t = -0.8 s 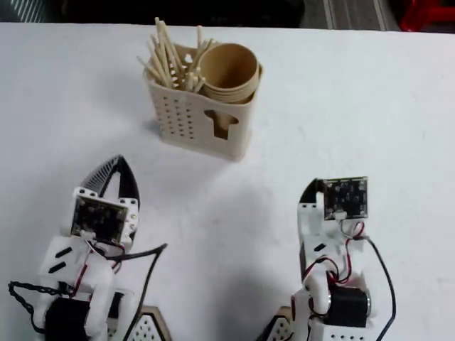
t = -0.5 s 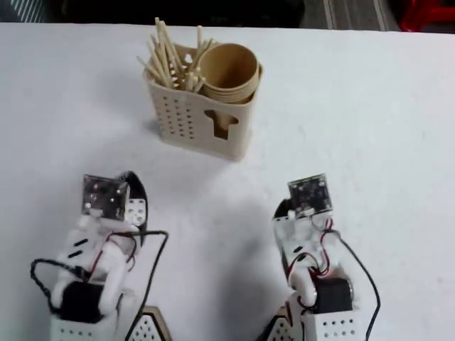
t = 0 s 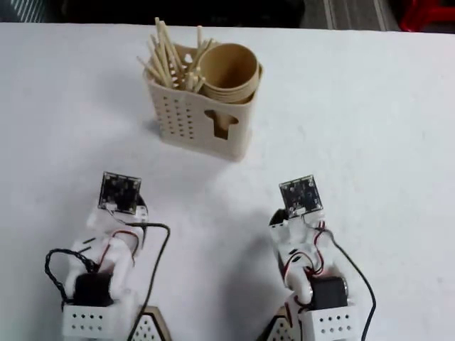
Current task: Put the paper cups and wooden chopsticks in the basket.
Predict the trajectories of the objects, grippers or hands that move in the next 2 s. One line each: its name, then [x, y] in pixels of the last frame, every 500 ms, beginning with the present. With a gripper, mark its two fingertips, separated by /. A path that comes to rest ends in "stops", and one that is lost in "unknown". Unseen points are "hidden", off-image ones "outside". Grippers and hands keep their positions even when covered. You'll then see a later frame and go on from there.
left gripper: [134, 198]/[131, 198] [133, 224]/[130, 224] [133, 228]/[130, 228] [132, 233]/[130, 233] [132, 235]/[129, 235]
right gripper: [282, 210]/[279, 210] [284, 226]/[281, 227] [284, 230]/[281, 231] [285, 234]/[282, 235] [285, 237]/[282, 237]

